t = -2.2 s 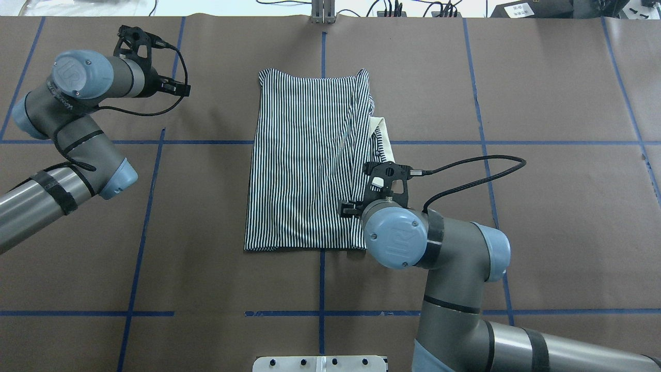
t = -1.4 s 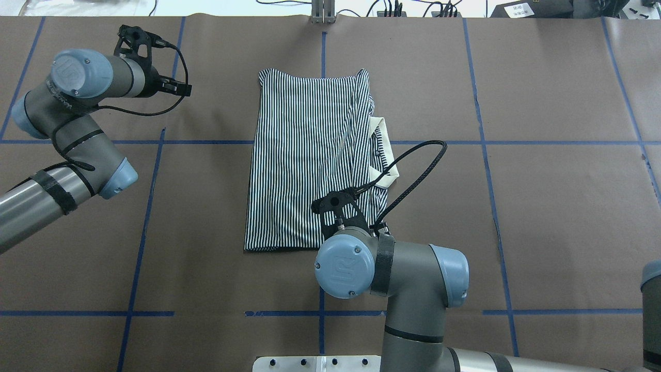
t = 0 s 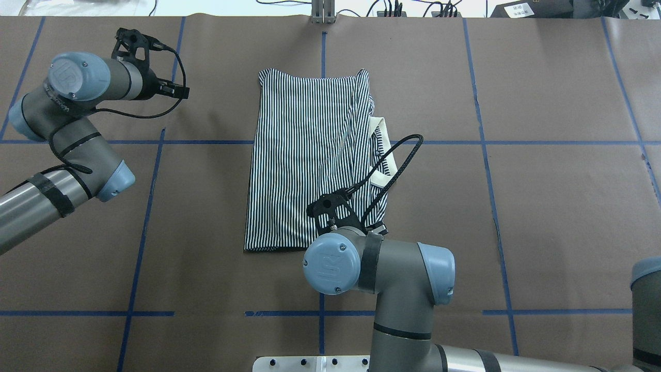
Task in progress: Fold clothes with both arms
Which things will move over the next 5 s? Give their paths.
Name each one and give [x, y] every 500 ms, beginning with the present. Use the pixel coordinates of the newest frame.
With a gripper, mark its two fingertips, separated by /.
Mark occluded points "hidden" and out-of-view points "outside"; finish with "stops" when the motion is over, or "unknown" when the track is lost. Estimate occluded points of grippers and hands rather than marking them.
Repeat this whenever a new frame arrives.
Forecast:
robot's left gripper: [153, 81]/[186, 91] [153, 81]/[186, 91] [155, 81]/[188, 92] [170, 91]/[203, 98] [206, 156]/[239, 157] [231, 230]/[263, 223] [254, 255]/[274, 246] [260, 254]/[275, 248] [268, 251]/[269, 250] stops
robot's right gripper: [361, 234]/[361, 234] [387, 236]/[387, 236] [389, 239]/[400, 235] [378, 234]/[414, 221] [369, 228]/[408, 224] [370, 223]/[408, 222] [370, 222]/[409, 221] [371, 221]/[409, 220] [371, 221]/[410, 220] [371, 221]/[408, 224] [358, 223]/[384, 233]

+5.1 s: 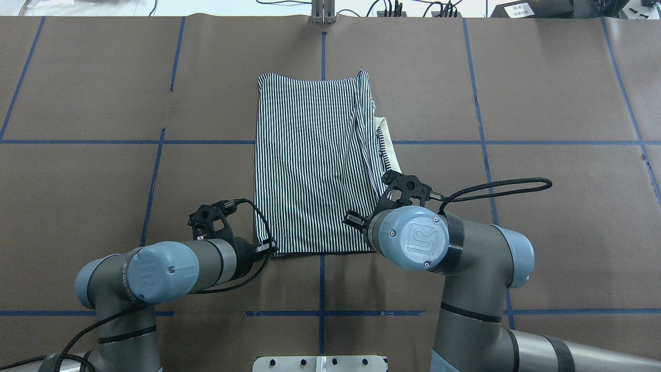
black-and-white striped shirt: [320, 167] [320, 167] [320, 167] [320, 167] [320, 167] [320, 167] [320, 167] [320, 167] [319, 173] [319, 203] [320, 209]
robot's left gripper: [269, 250]/[270, 250] [269, 250]/[270, 250] [269, 250]/[270, 250] [269, 250]/[270, 250] [269, 250]/[270, 250] [269, 250]/[270, 250] [269, 250]/[270, 250] [270, 250]/[271, 250] [270, 253]/[271, 252] [251, 270]/[253, 270] [255, 248]/[256, 248]
robot's right gripper: [358, 224]/[383, 234] [363, 230]/[387, 241] [360, 234]/[384, 245] [356, 233]/[380, 243] [357, 228]/[380, 239] [359, 227]/[381, 238] [362, 229]/[373, 234] [363, 230]/[365, 231] [362, 227]/[364, 228] [378, 243]/[381, 245] [369, 222]/[371, 223]

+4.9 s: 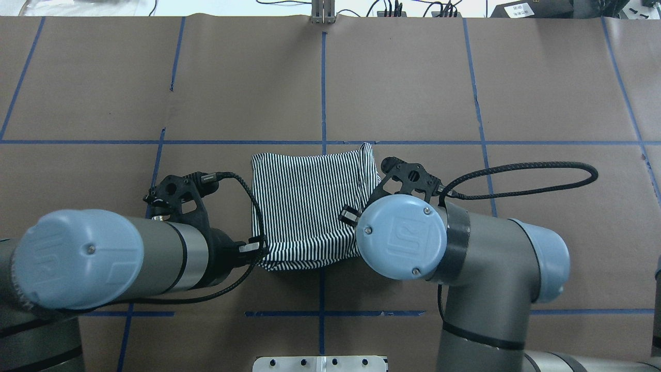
black-and-white striped shirt: [319, 210] [322, 205] [323, 201] [322, 199] [322, 198] [322, 197] [323, 194] stops
robot's left gripper: [254, 256]/[255, 256] [255, 197]/[256, 197] [258, 166]/[259, 166] [256, 161]/[257, 161] [249, 157]/[262, 156] [221, 140]/[259, 142] [219, 140]/[257, 141] [220, 140]/[258, 141] [221, 146]/[259, 147] [250, 169]/[287, 167] [251, 168]/[286, 168]
robot's right gripper: [371, 230]/[374, 231] [363, 180]/[365, 181] [354, 164]/[356, 165] [354, 158]/[355, 159] [343, 153]/[356, 158] [317, 160]/[352, 170] [321, 176]/[358, 178] [343, 143]/[378, 145] [373, 92]/[409, 94] [382, 84]/[418, 86] [381, 85]/[418, 87]

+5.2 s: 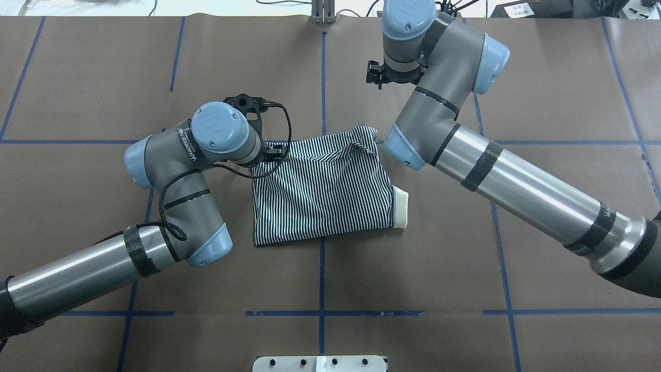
robot's left gripper: [242, 158]/[277, 158] [212, 116]/[247, 120] [201, 97]/[236, 104] [202, 96]/[236, 103] [202, 95]/[237, 102] [202, 95]/[237, 102] [200, 95]/[235, 103] [143, 81]/[179, 96] outside/[29, 79] outside outside
robot's right gripper: [380, 87]/[417, 89] [357, 104]/[394, 107] [341, 132]/[370, 136] [354, 149]/[362, 150] [361, 145]/[362, 145] [367, 133]/[372, 134] [366, 118]/[395, 119] [458, 106]/[497, 100] [609, 113]/[646, 100] outside outside

